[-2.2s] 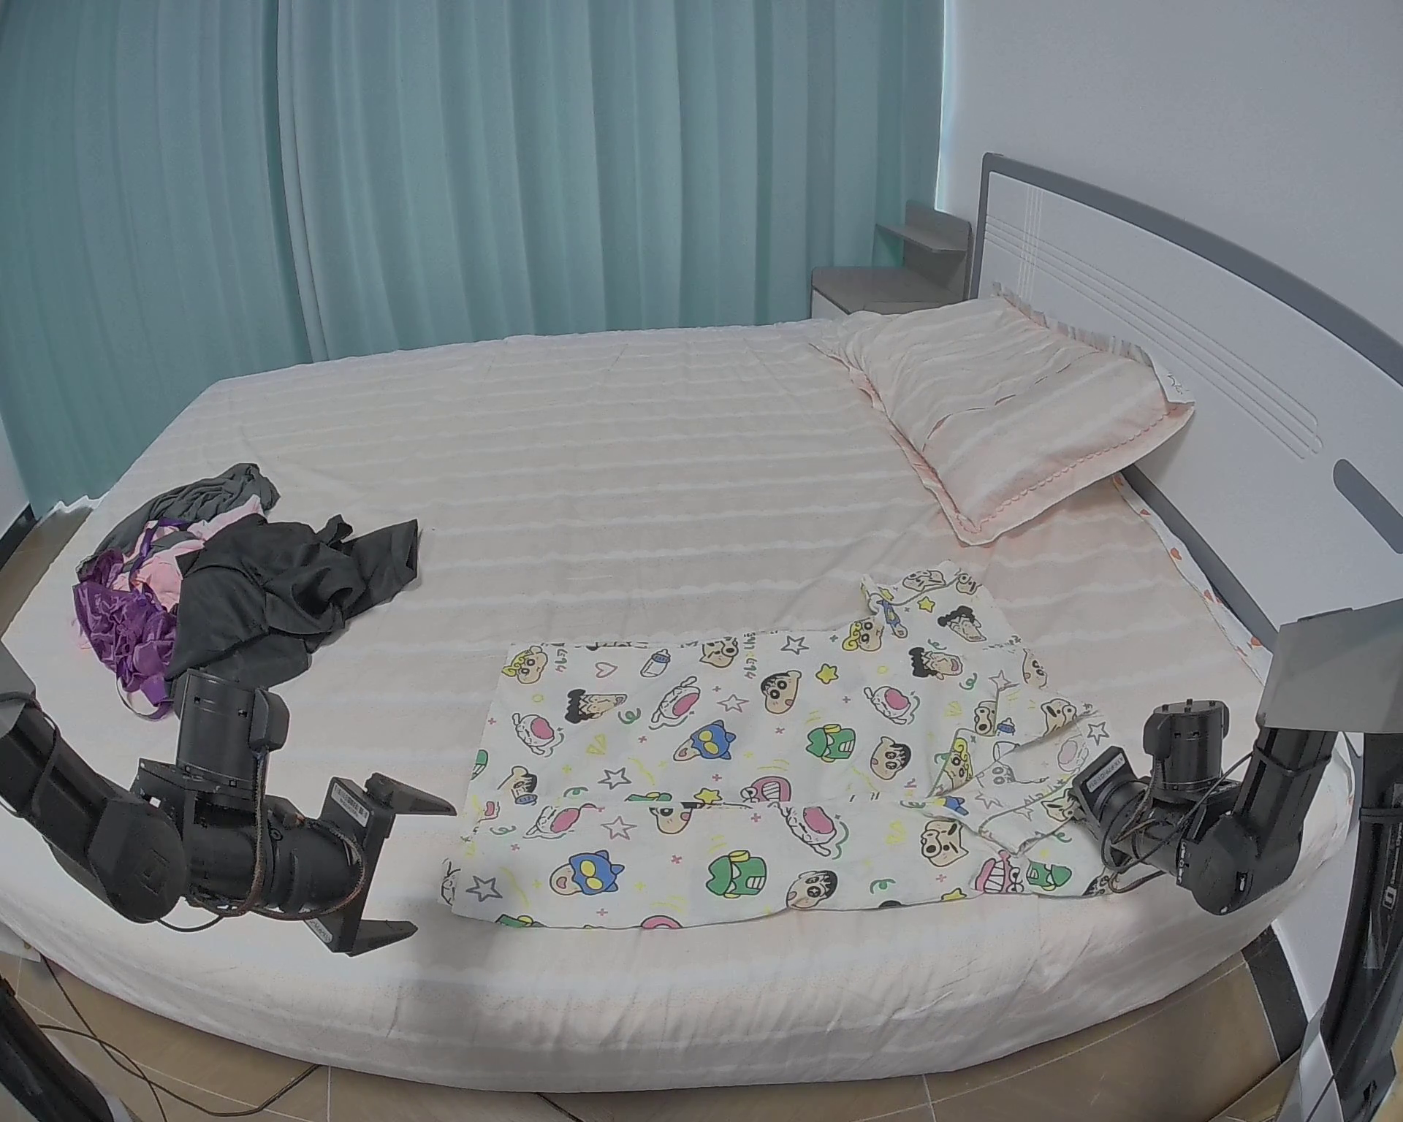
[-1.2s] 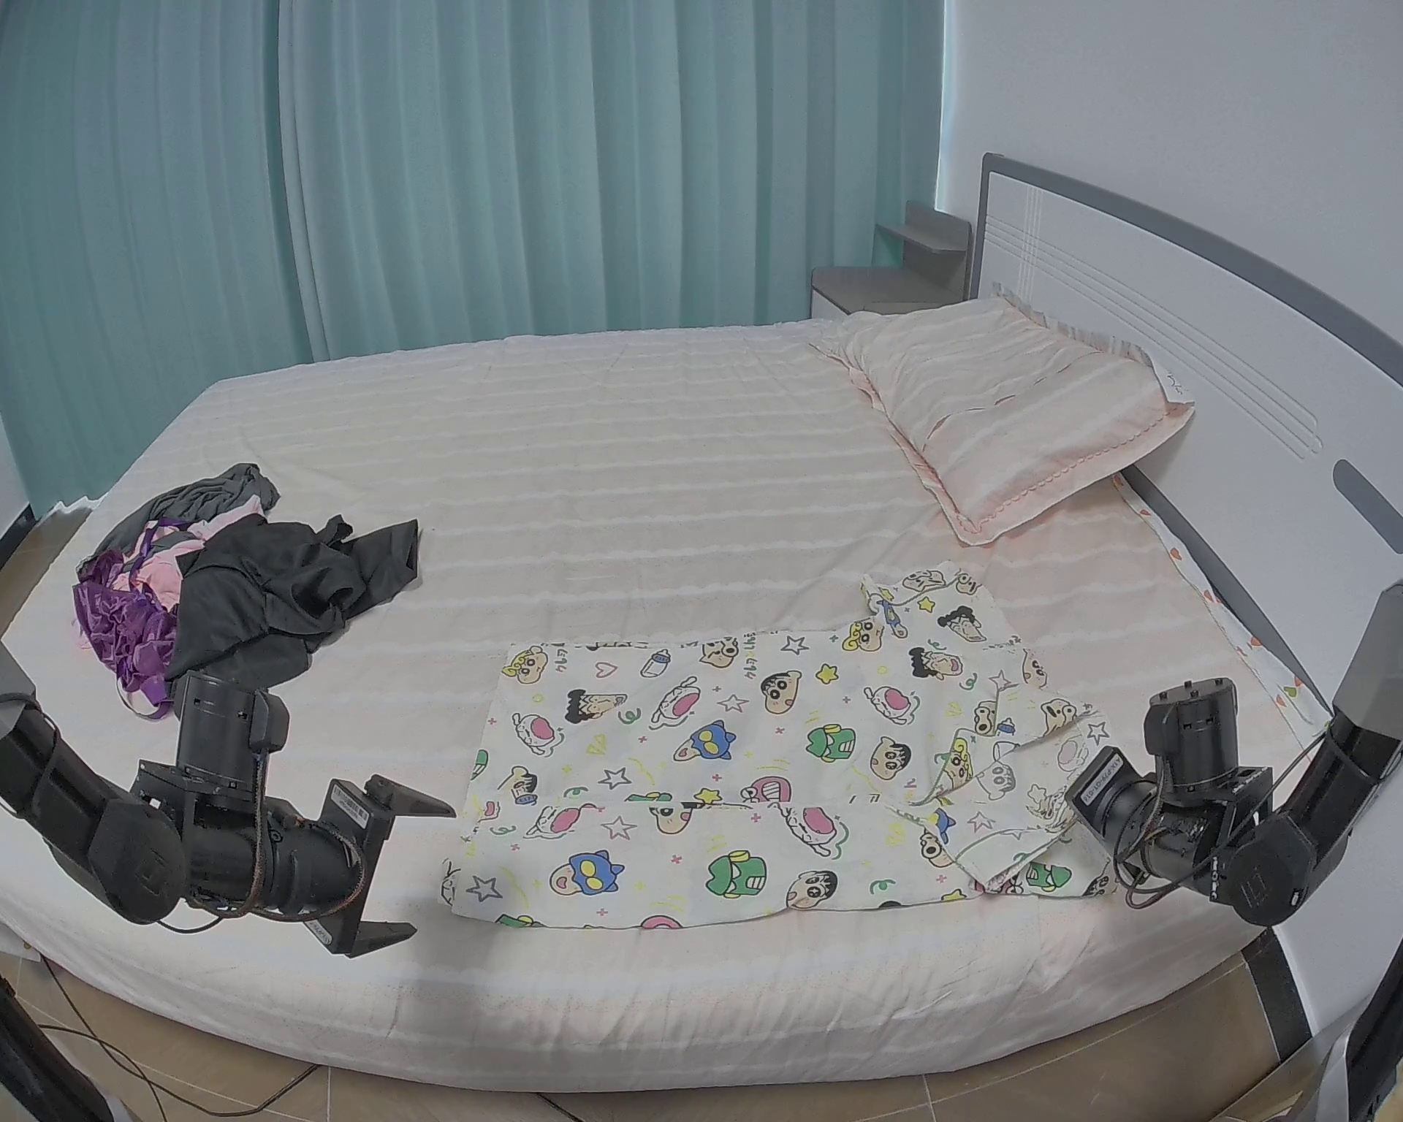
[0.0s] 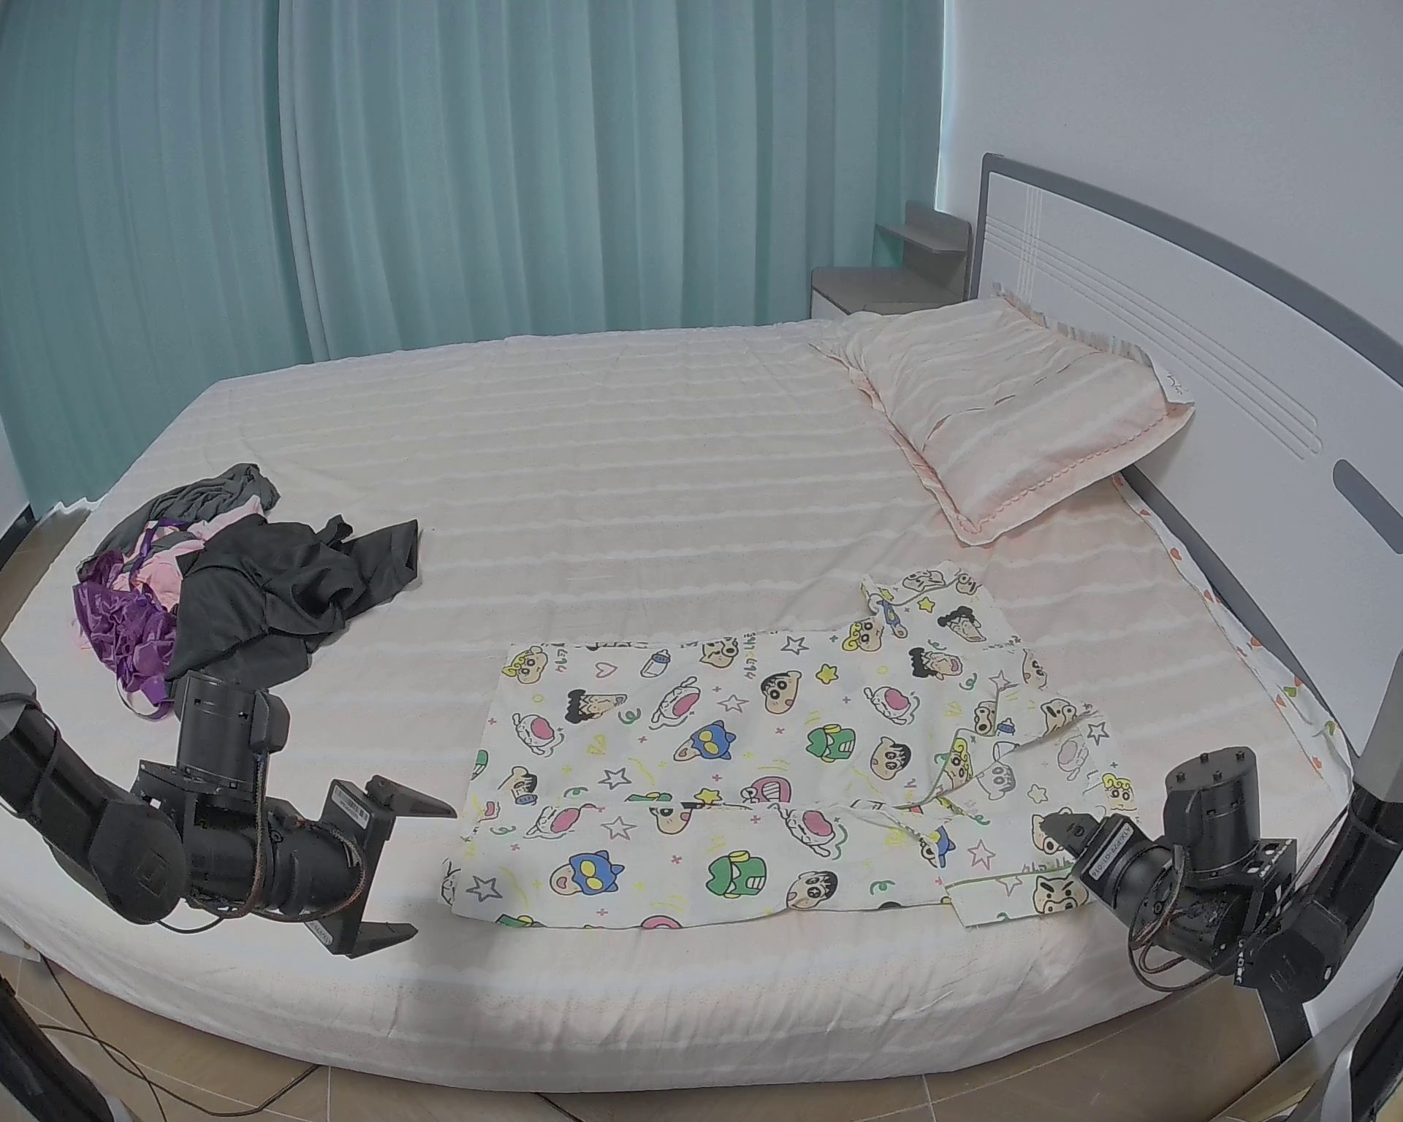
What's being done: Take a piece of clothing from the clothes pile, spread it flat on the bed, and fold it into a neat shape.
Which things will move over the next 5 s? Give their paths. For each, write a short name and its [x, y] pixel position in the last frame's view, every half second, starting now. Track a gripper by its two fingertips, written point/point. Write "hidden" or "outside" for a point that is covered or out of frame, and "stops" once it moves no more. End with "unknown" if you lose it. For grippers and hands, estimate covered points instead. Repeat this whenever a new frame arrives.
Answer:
robot's left gripper: [415, 925]/[452, 815] [416, 925]/[452, 815] [415, 925]/[452, 815] [416, 924]/[452, 814] [416, 924]/[453, 814] [416, 925]/[453, 815] [416, 926]/[454, 816] [422, 933]/[462, 825] [427, 941]/[471, 836] stops
robot's right gripper: [1049, 824]/[1114, 886] [973, 784]/[1043, 844] [841, 791]/[927, 839] [812, 796]/[898, 838] [817, 760]/[902, 800] [814, 765]/[903, 805] [908, 794]/[991, 831] [1071, 817]/[1118, 833] [1066, 837]/[1112, 844] [1049, 833]/[1090, 843] [1073, 834]/[1075, 834]

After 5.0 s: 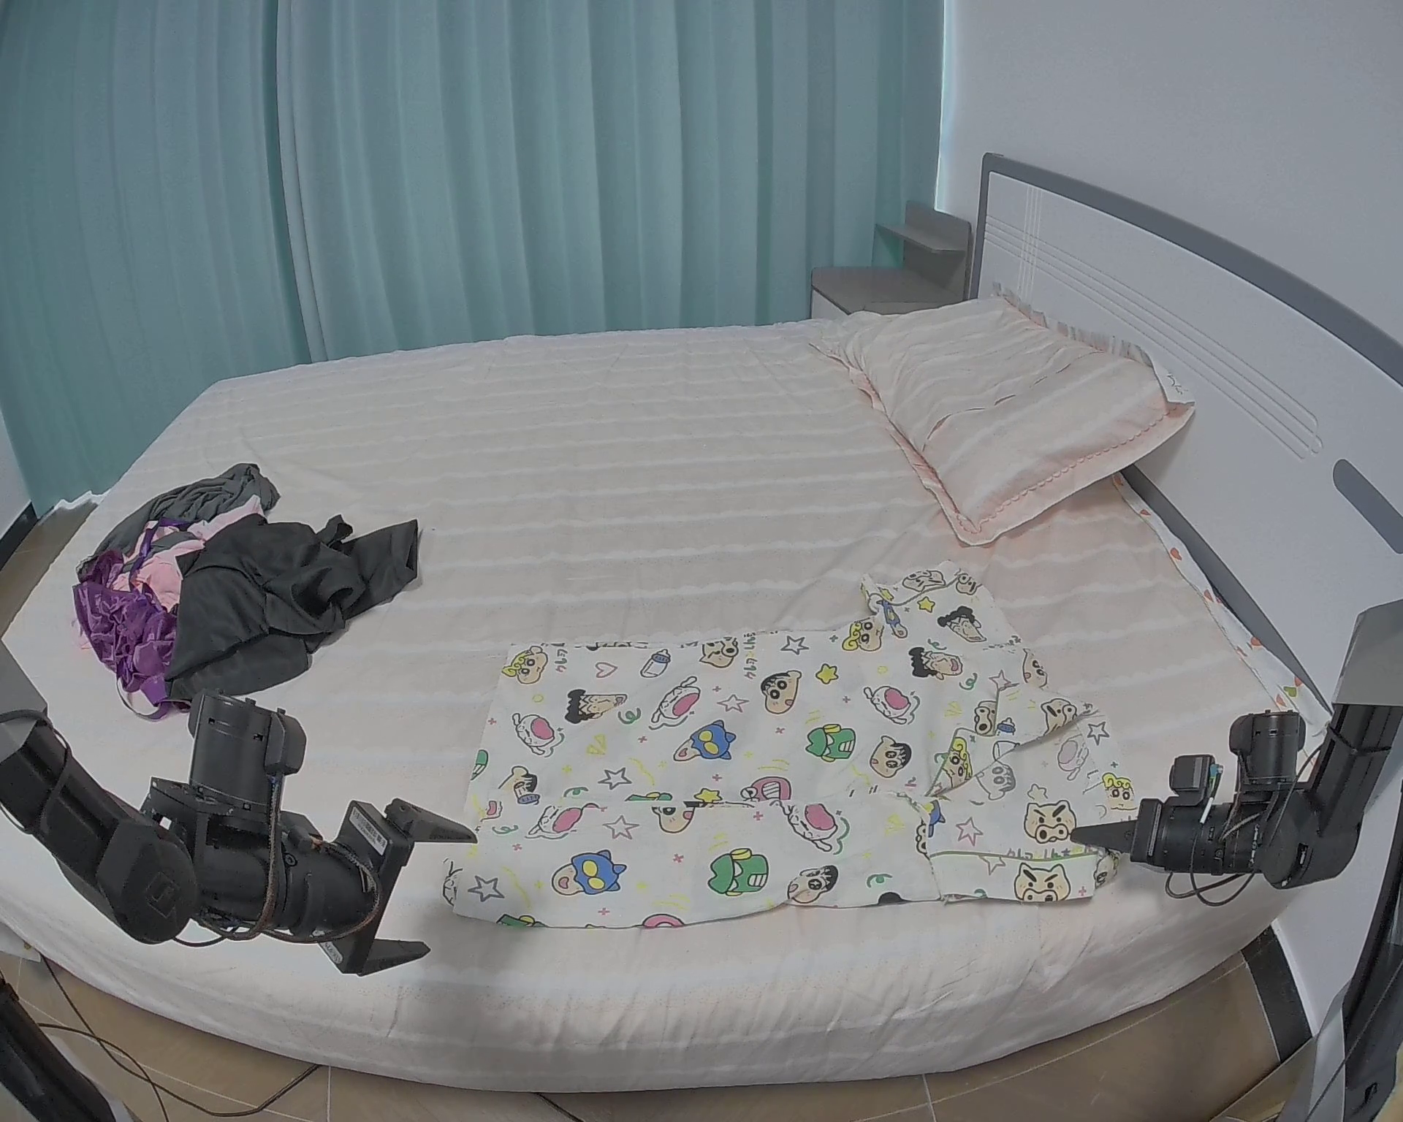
white cartoon-print nightshirt: [789, 767] [788, 764] [786, 761] [785, 759] [785, 760] [787, 781] [789, 804] [835, 810] [851, 814] [857, 817] [862, 820]
robot's left gripper: [428, 944]/[472, 840] [428, 944]/[472, 840] [427, 944]/[472, 840] [427, 944]/[472, 840] [425, 937]/[470, 832] [417, 923]/[458, 815] [410, 913]/[449, 805] [417, 915]/[461, 808] [476, 880]/[552, 803] [538, 898]/[625, 845] [538, 940]/[633, 898]
robot's right gripper: [1073, 834]/[1075, 834] [1081, 792]/[1082, 793] [1080, 754]/[1081, 755] [1080, 746]/[1081, 746] [1075, 735]/[1120, 760] [1114, 723]/[1151, 779] [1104, 749]/[1140, 804] [1106, 744]/[1142, 798] [1109, 753]/[1144, 805] [1106, 759]/[1141, 810] [1105, 765]/[1141, 815]

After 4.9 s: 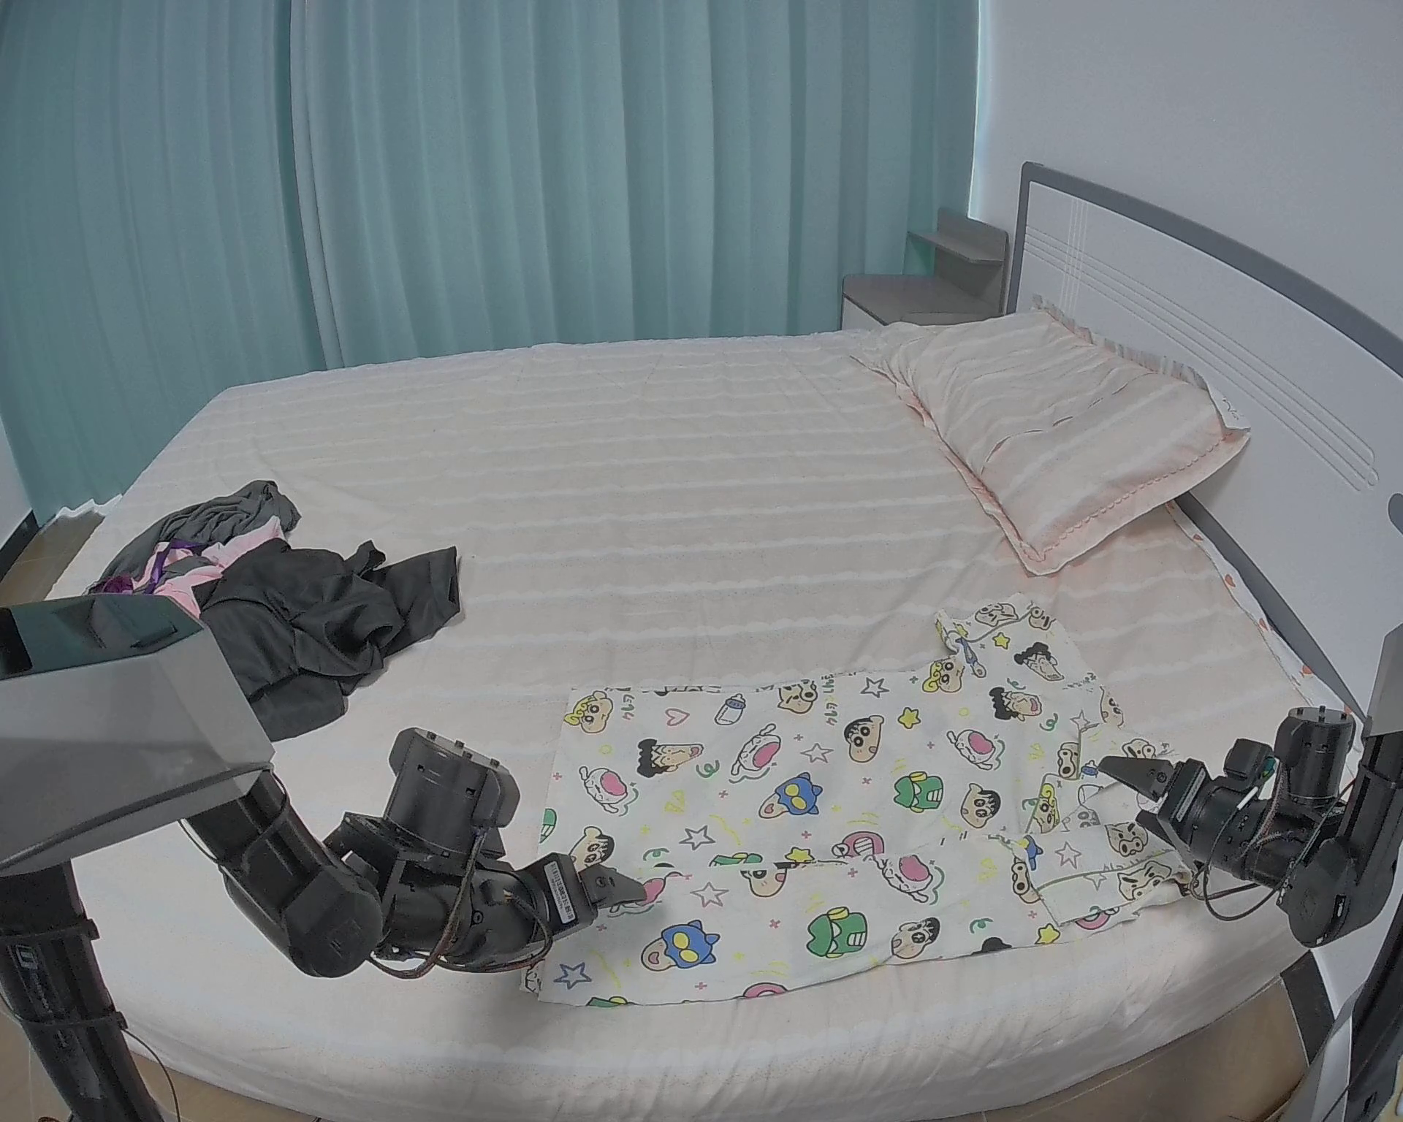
robot's left gripper: [543, 937]/[637, 892] [510, 947]/[612, 921] [532, 883]/[626, 836] [556, 876]/[650, 838] [555, 887]/[648, 850] [561, 877]/[638, 845] [584, 863]/[587, 862] [571, 857]/[574, 856] [571, 860]/[574, 859] [570, 860]/[572, 858] [556, 865]/[560, 863]
robot's right gripper: [1105, 764]/[1141, 815] [1104, 766]/[1140, 817] [1104, 767]/[1140, 818] [1104, 768]/[1140, 818] [1104, 768]/[1140, 818] [1109, 763]/[1145, 815] [1148, 751]/[1187, 794] [1137, 785]/[1180, 825] [1132, 796]/[1170, 836] [1144, 825]/[1145, 827] [1160, 800]/[1162, 802]

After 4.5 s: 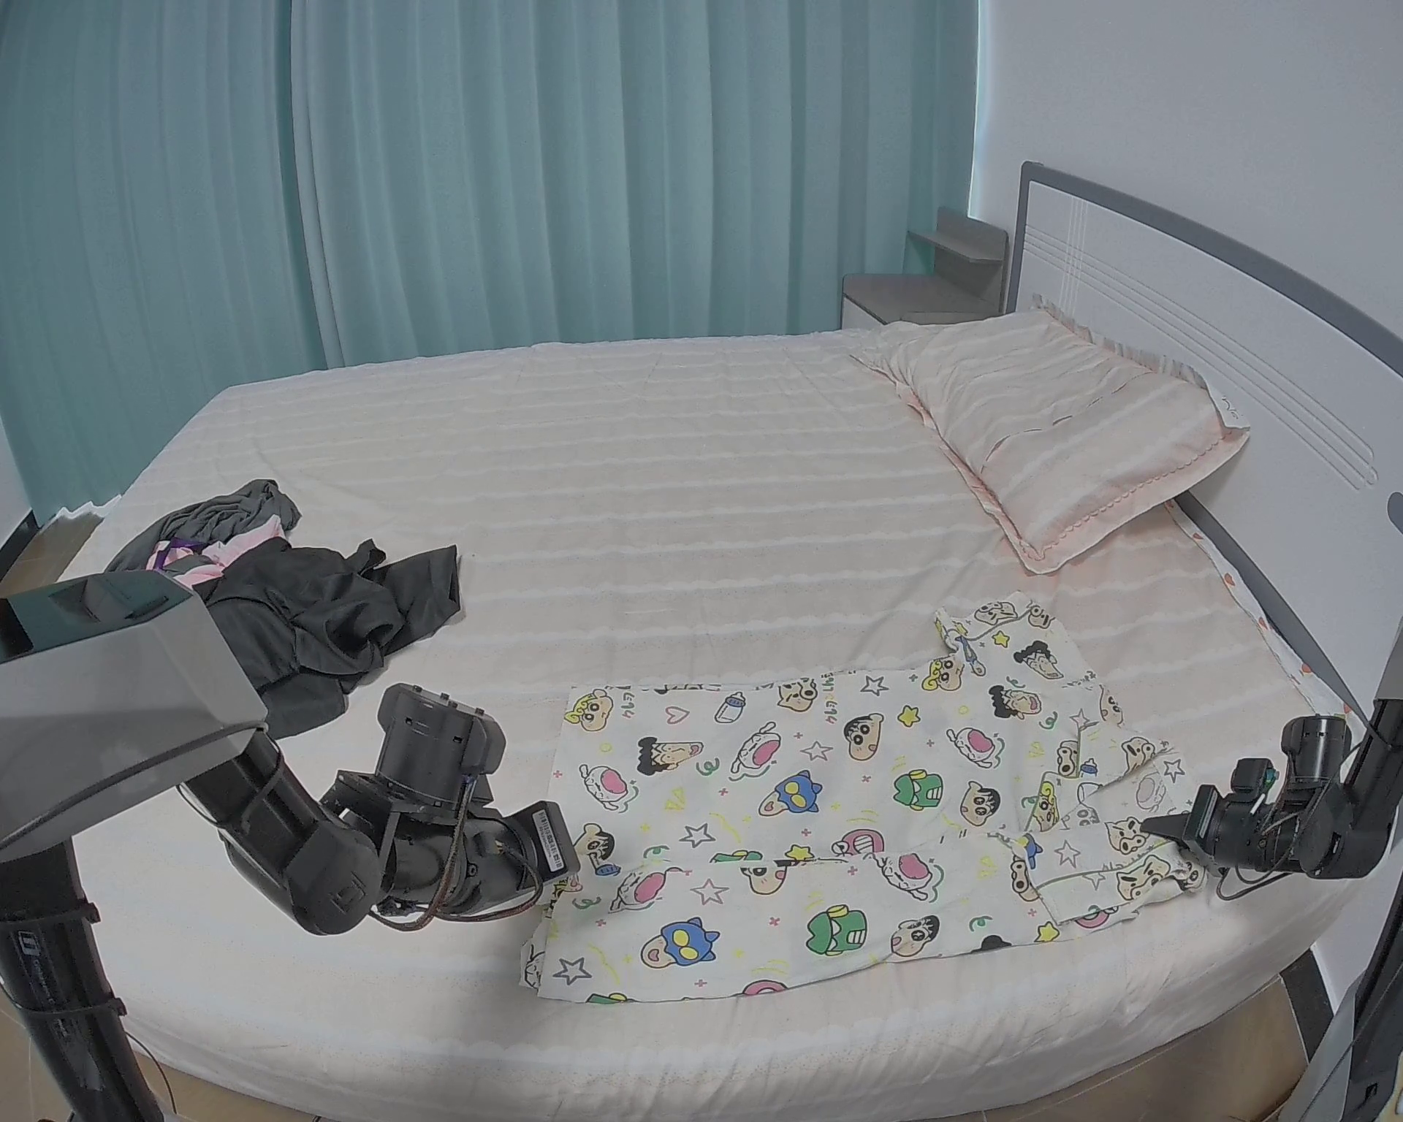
robot's left gripper: [570, 860]/[572, 858] [556, 865]/[560, 863] [521, 884]/[524, 883] [512, 928]/[516, 927] [510, 958]/[514, 957] [527, 899]/[531, 897] [536, 884]/[540, 883] [548, 853]/[551, 852] [517, 875]/[584, 832] [461, 857]/[546, 789] [428, 884]/[506, 802]
robot's right gripper: [1144, 825]/[1145, 827] [1160, 800]/[1162, 802] [1169, 787]/[1170, 788] [1179, 777]/[1180, 778] [1180, 776]/[1181, 777] [1176, 765]/[1177, 767] [1161, 768]/[1162, 770] [1153, 773]/[1155, 774] [1137, 758]/[1169, 789] [1174, 726]/[1204, 778] [1183, 705]/[1202, 771]

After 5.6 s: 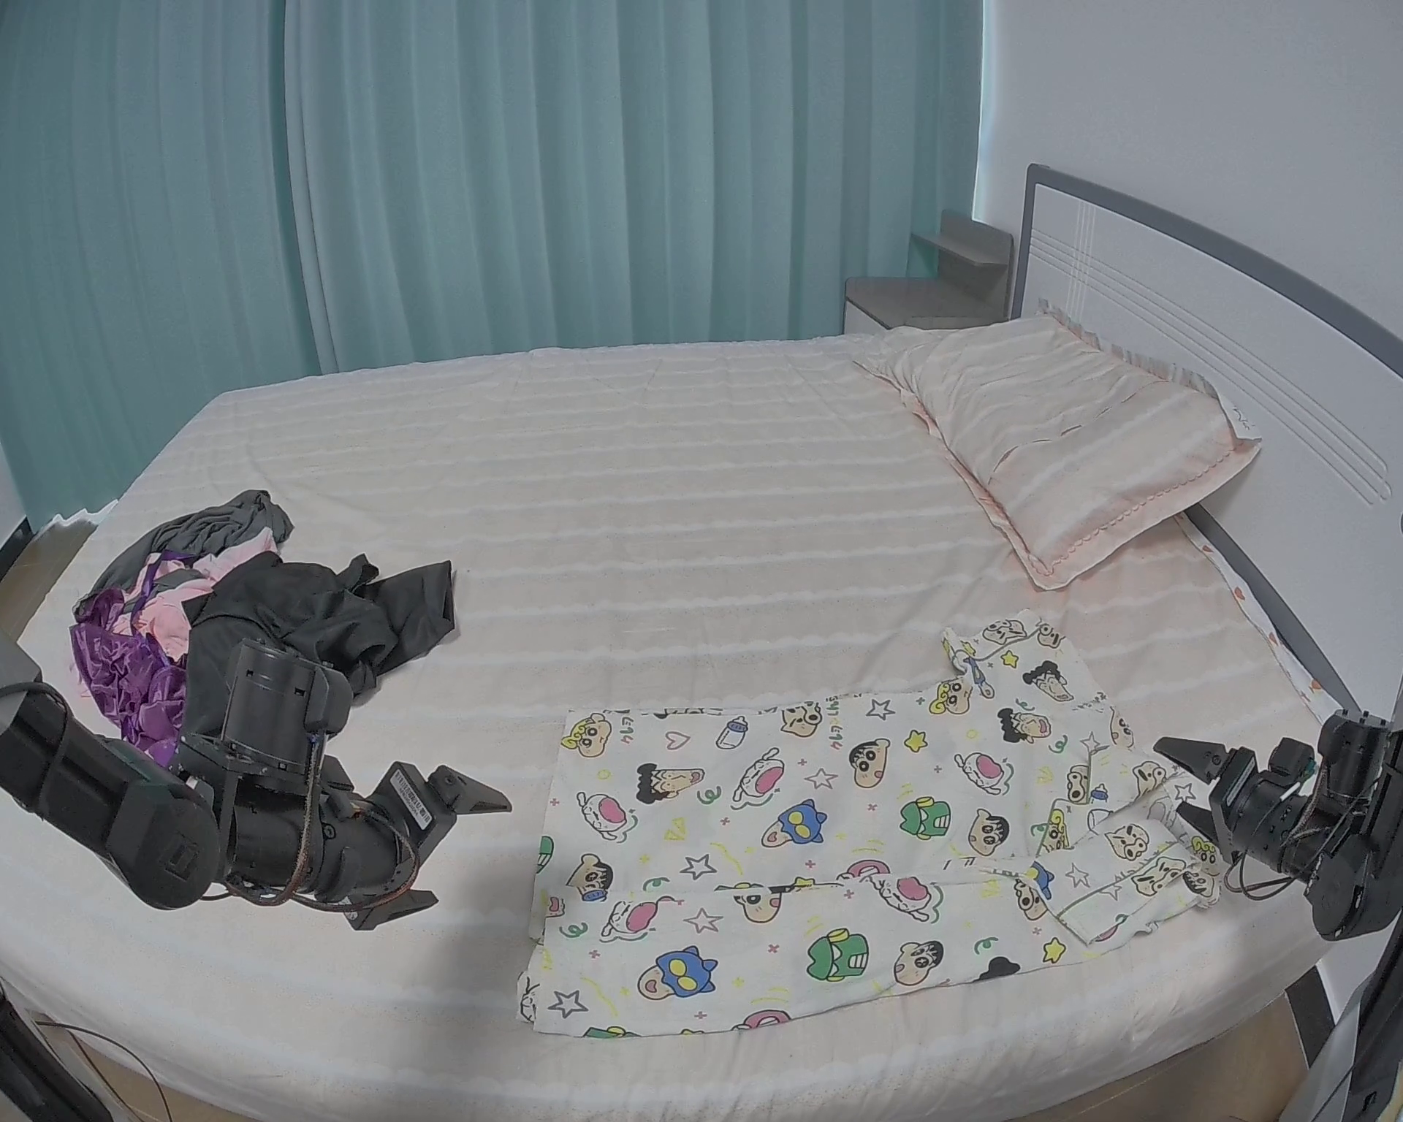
white cartoon-print nightshirt: [866, 844] [848, 848] [783, 852] stops
robot's left gripper: [435, 895]/[506, 808] [442, 899]/[511, 810] [445, 891]/[512, 799] [419, 764]/[491, 687] [449, 745]/[521, 684] [461, 747]/[532, 690] [477, 756]/[547, 701] [504, 751]/[540, 721] [511, 722]/[514, 719] stops
robot's right gripper: [1161, 746]/[1182, 806] [1157, 750]/[1179, 811] [1156, 752]/[1178, 812] [1151, 759]/[1175, 817] [1147, 751]/[1173, 808] [1138, 753]/[1165, 809] [1135, 756]/[1163, 812] [1135, 753]/[1164, 809] [1108, 682]/[1140, 736] [1044, 636]/[1090, 683] [967, 661]/[1026, 691]

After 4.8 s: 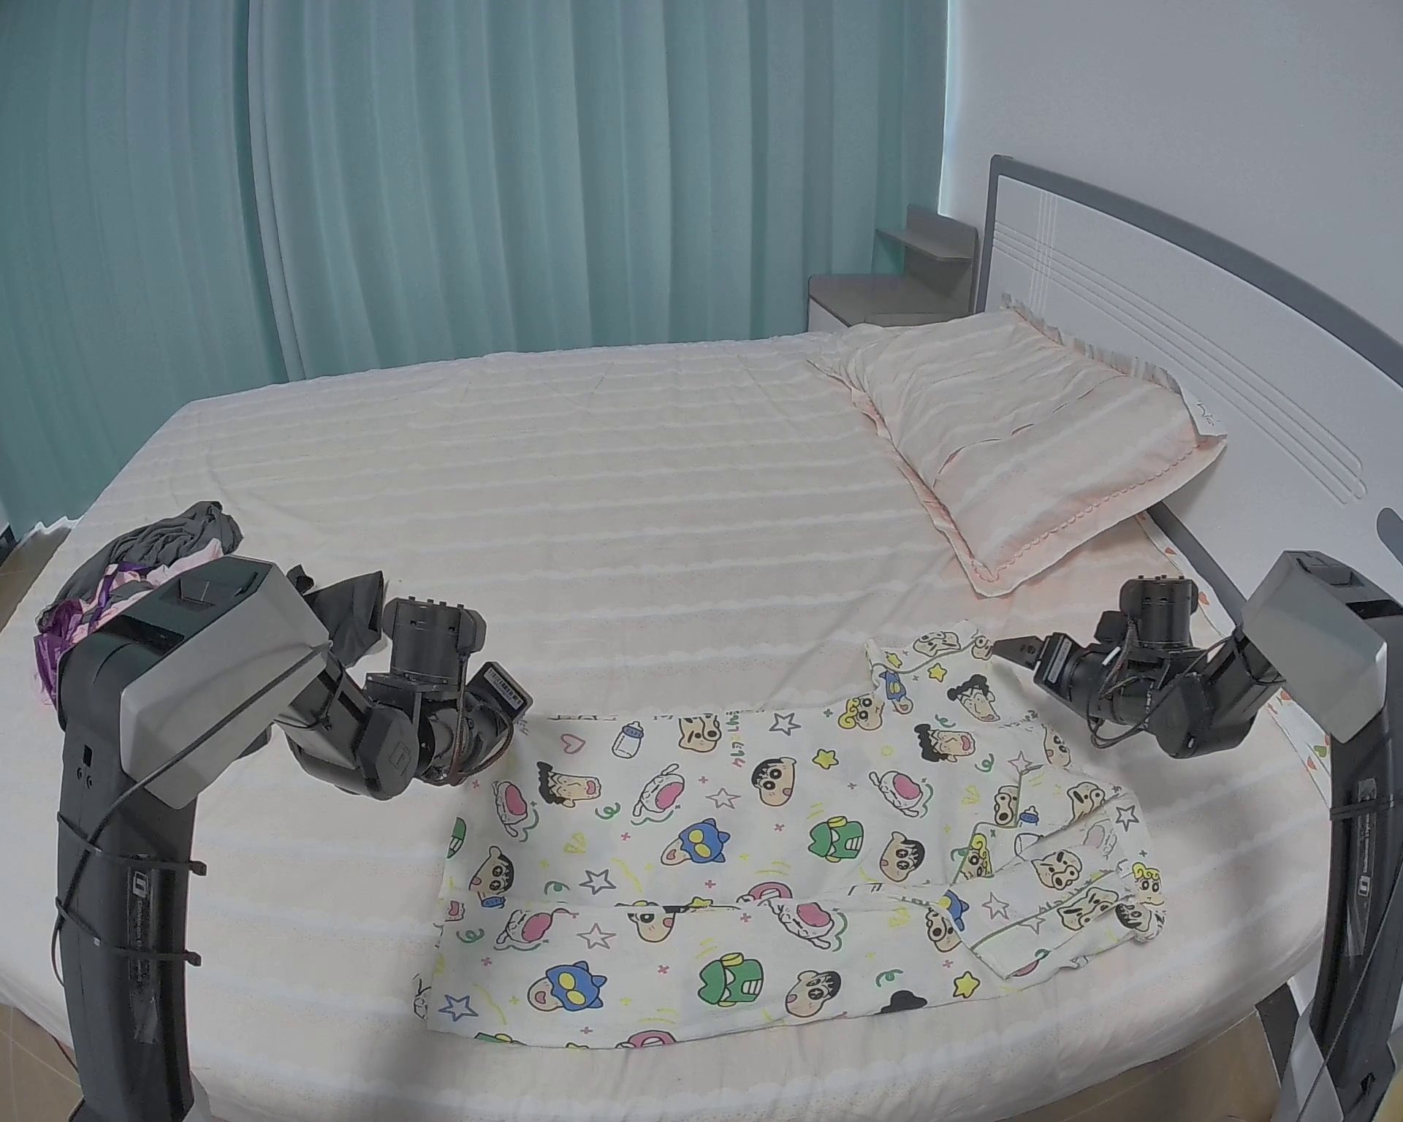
robot's left gripper: [505, 718]/[508, 715] [506, 719]/[509, 716] [501, 707]/[504, 704] [484, 688]/[487, 685] [485, 691]/[488, 688] [484, 701]/[487, 698] [472, 694]/[476, 691] [468, 695]/[471, 692] [458, 722]/[461, 719] [457, 756]/[461, 753] [458, 766]/[462, 763]
robot's right gripper: [997, 650]/[1051, 689] [965, 682]/[1000, 696] [1003, 667]/[1006, 669] [1011, 655]/[1014, 656] [933, 660]/[989, 686] [940, 676]/[951, 681] [962, 640]/[965, 642] [974, 643]/[977, 644] [991, 676]/[993, 678] [994, 697]/[1010, 711] [992, 674]/[1030, 711]

